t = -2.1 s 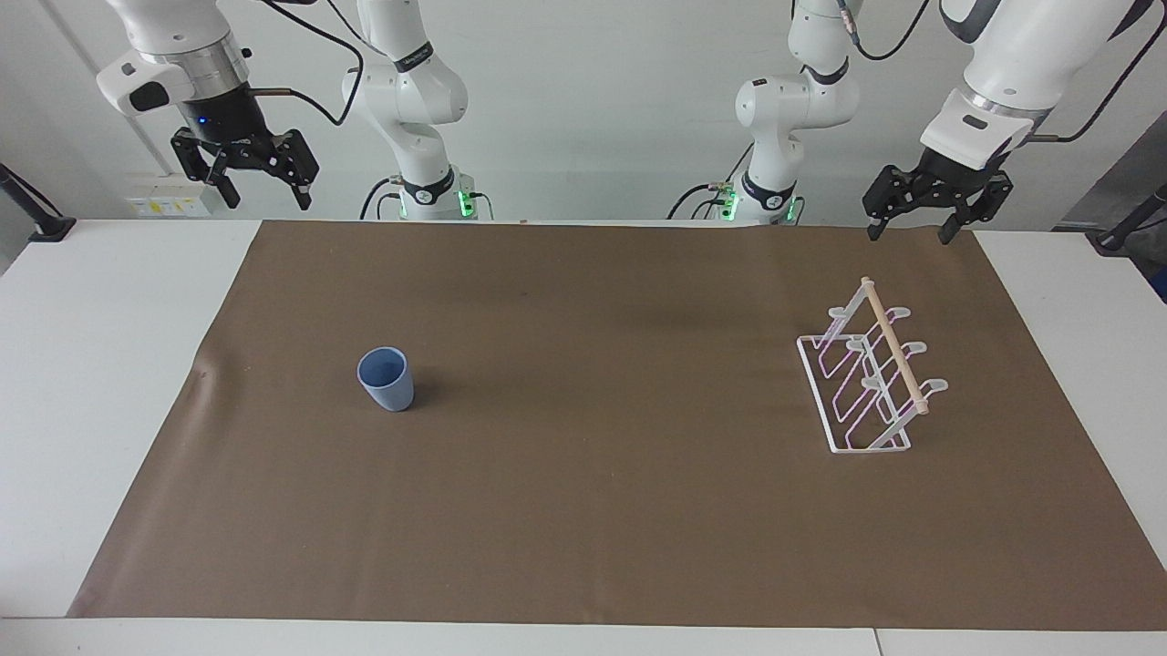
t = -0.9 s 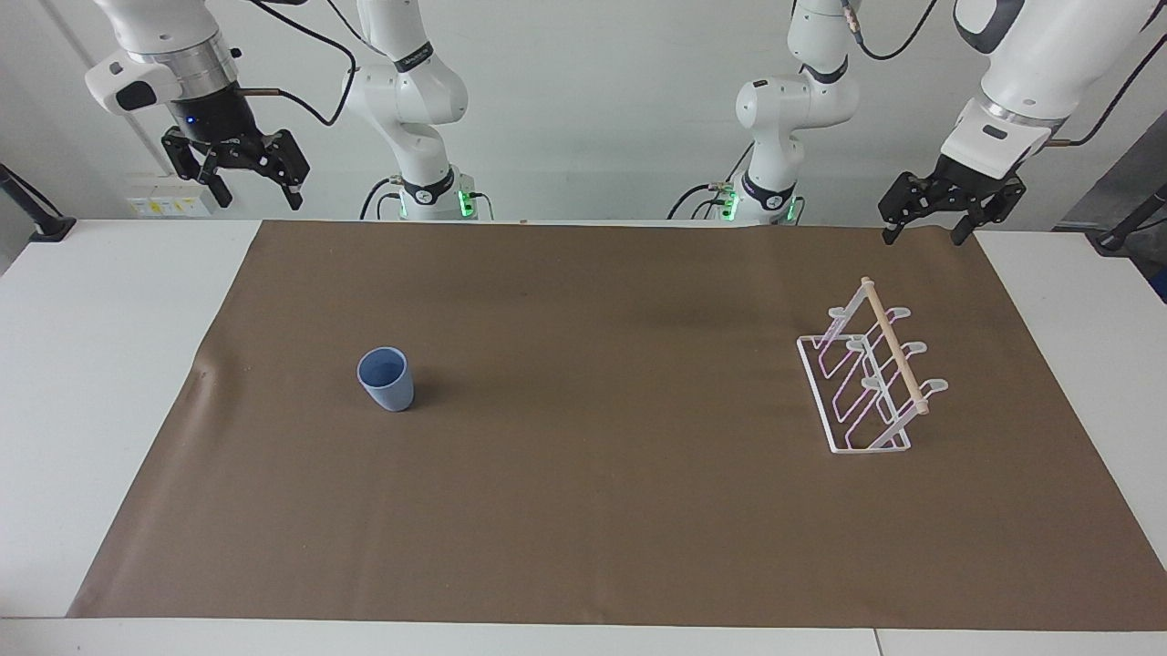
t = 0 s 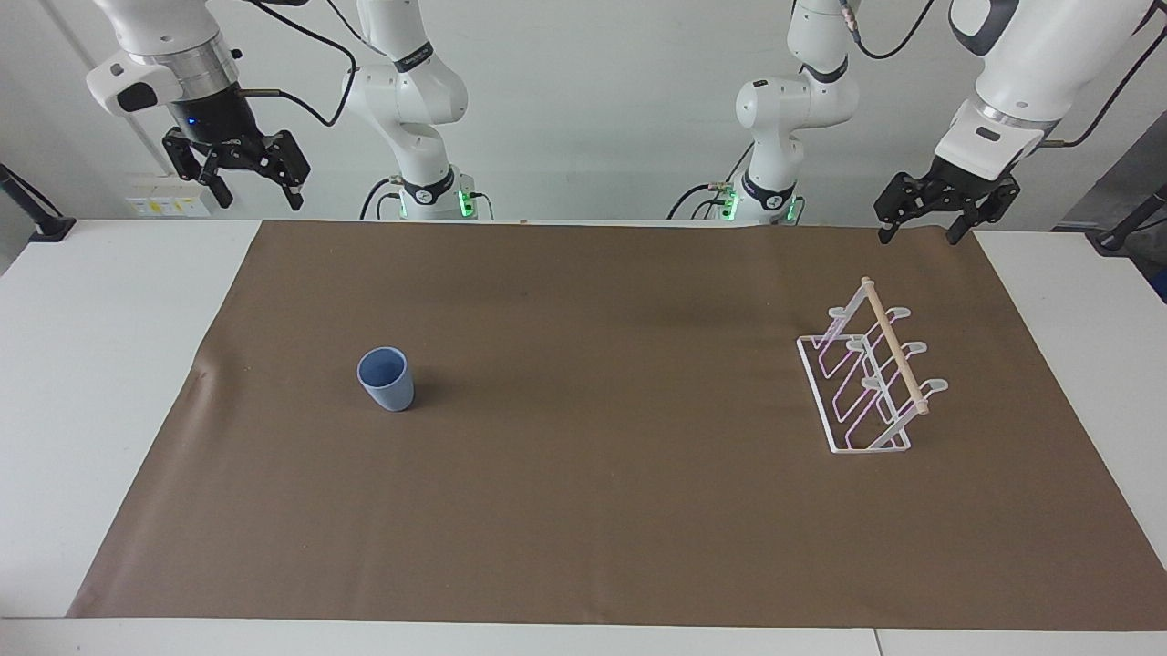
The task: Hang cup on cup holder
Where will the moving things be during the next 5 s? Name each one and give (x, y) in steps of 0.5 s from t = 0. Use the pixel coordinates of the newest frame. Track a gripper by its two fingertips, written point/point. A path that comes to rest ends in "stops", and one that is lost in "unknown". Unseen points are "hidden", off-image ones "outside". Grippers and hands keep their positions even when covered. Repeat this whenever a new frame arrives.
robot's right gripper: (230, 204)/(296, 206) (233, 231)/(298, 233) (267, 301)/(329, 300) (292, 349)/(349, 348) (312, 373)/(368, 370) (329, 375)/(383, 373) (333, 373)/(386, 371) (337, 371)/(389, 370) (345, 372)/(385, 372) (357, 375)/(375, 374) (364, 375)/(368, 375)

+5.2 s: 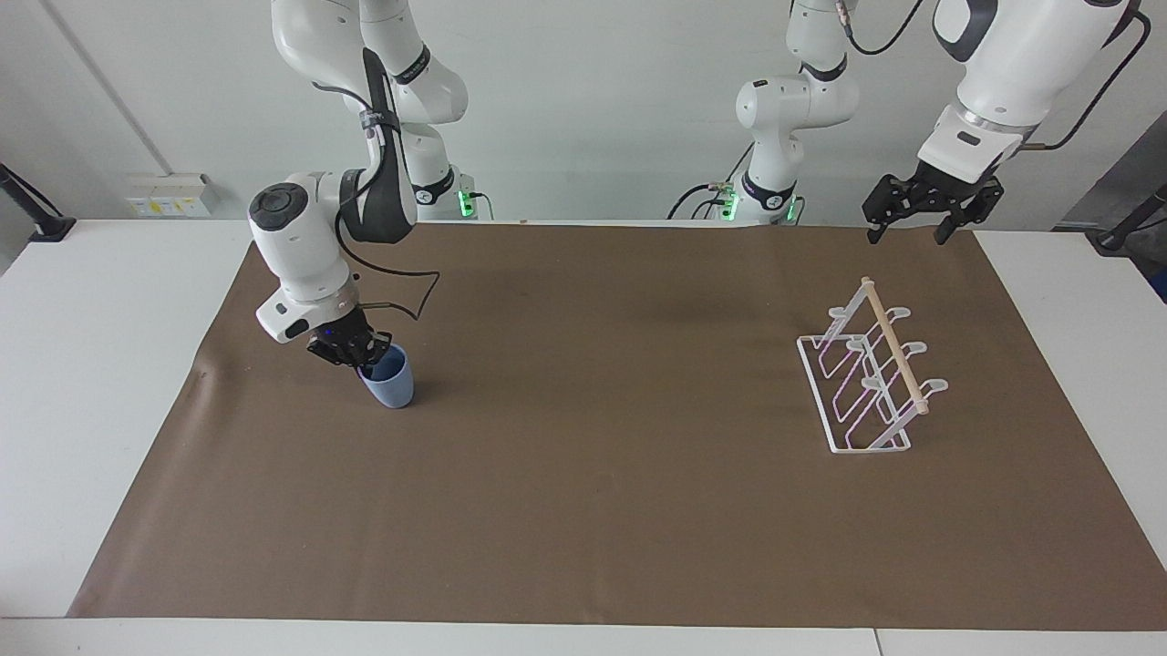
blue cup: (387, 375) (385, 378) (401, 384) (445, 379) (530, 348) (578, 322) (622, 289) (677, 252) (713, 231) stops
robot's left gripper: (877, 239)/(939, 238) (876, 242)/(938, 239) (871, 241)/(934, 240) (848, 236)/(905, 239) (827, 234)/(863, 235) (814, 245)/(815, 233) (787, 263)/(769, 231) (752, 267)/(736, 227) (750, 269)/(730, 227) (747, 271)/(724, 229) (738, 268)/(721, 236)
robot's right gripper: (364, 375)/(367, 375) (361, 377)/(364, 377) (390, 384)/(392, 384) (447, 375)/(450, 374) (510, 351)/(513, 350) (568, 321)/(570, 320) (618, 287)/(620, 286) (660, 259)/(662, 257) (685, 247)/(687, 245) stops

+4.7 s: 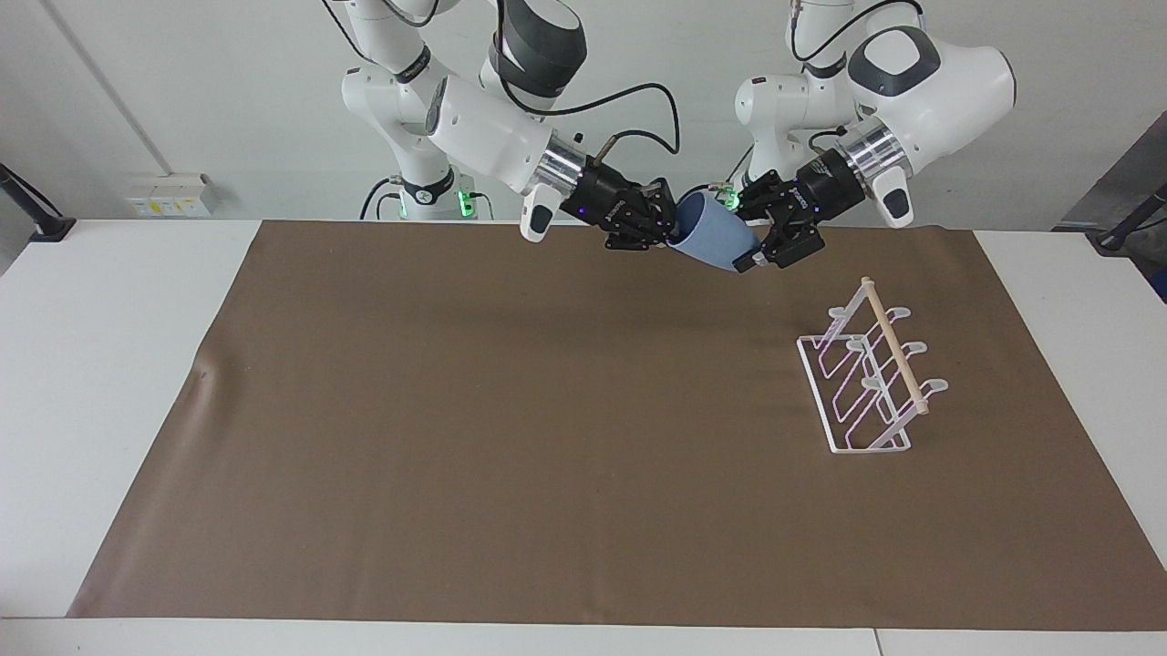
blue cup: (713, 231) (713, 231) (710, 230) (727, 247) (763, 268) (784, 274) (819, 292) (879, 360) (887, 370) (893, 388) (886, 387)
robot's left gripper: (739, 268)/(721, 235) (738, 268)/(721, 236) (734, 267)/(718, 235) (753, 278)/(739, 250) (788, 294)/(785, 271) (800, 296)/(812, 274) (865, 323)/(891, 305) (885, 378)/(920, 359) (907, 402)/(942, 384) (898, 408)/(934, 389) (888, 406)/(923, 388)
robot's right gripper: (686, 247)/(688, 245) (685, 248)/(688, 245) (667, 257)/(698, 231) (653, 263)/(693, 229) (605, 297)/(650, 264) (528, 323)/(579, 297) (417, 330)/(475, 313) (352, 304)/(412, 293) (311, 261)/(372, 257) (276, 246)/(337, 248) (264, 246)/(323, 250)

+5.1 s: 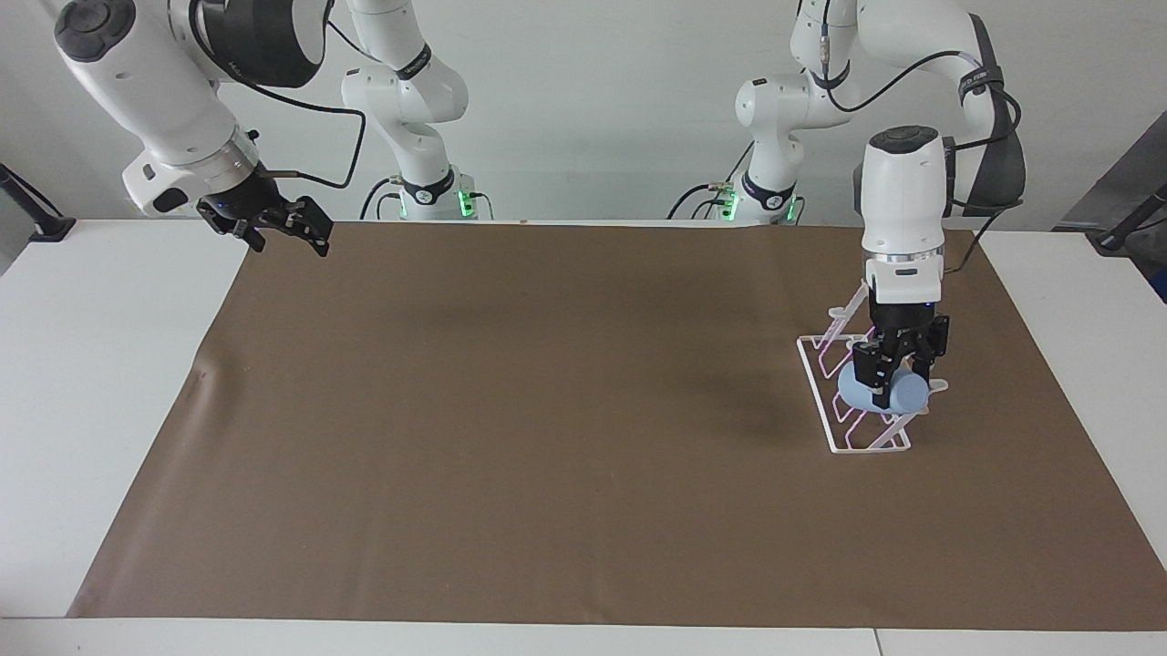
blue cup: (884, 386) (884, 382) (883, 377) (879, 377) (853, 395) stops
robot's left gripper: (887, 406)/(923, 388) (887, 403)/(922, 385) (886, 391)/(921, 375) (883, 388)/(918, 372) (882, 384)/(928, 364) (887, 380)/(936, 361) (894, 350)/(951, 336) (889, 307)/(950, 296) (880, 269)/(942, 265) (890, 255)/(957, 254) (879, 252)/(944, 252)
robot's right gripper: (264, 246)/(323, 250) (259, 250)/(319, 253) (257, 254)/(318, 254) (260, 254)/(321, 254) (260, 254)/(321, 254) (260, 254)/(321, 254) (260, 254)/(321, 254) (260, 254)/(321, 254) (258, 256)/(320, 256) (245, 268)/(309, 268) (235, 263)/(301, 263)

